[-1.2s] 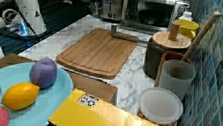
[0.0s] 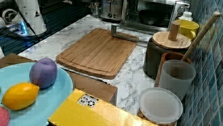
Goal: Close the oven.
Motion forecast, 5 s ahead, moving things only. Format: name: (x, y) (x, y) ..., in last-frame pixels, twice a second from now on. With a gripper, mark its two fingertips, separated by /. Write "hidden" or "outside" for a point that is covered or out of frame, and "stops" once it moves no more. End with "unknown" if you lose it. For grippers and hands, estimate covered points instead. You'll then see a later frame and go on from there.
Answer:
toaster oven door: (140, 31) (140, 31) (140, 31) (140, 31) (140, 31) (140, 31) (140, 31) (140, 31) (141, 29) (142, 25) (144, 20)
robot gripper: outside outside (123, 27)/(129, 28) (125, 32)/(131, 33) (126, 36)/(133, 37) (127, 37)/(133, 38) (128, 38)/(134, 39) (129, 38)/(135, 39) (131, 34)/(136, 35) (136, 26)/(140, 27) (141, 18)/(145, 19)

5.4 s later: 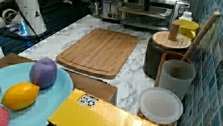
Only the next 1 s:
toaster oven door: (145, 17) (146, 14) (147, 12)

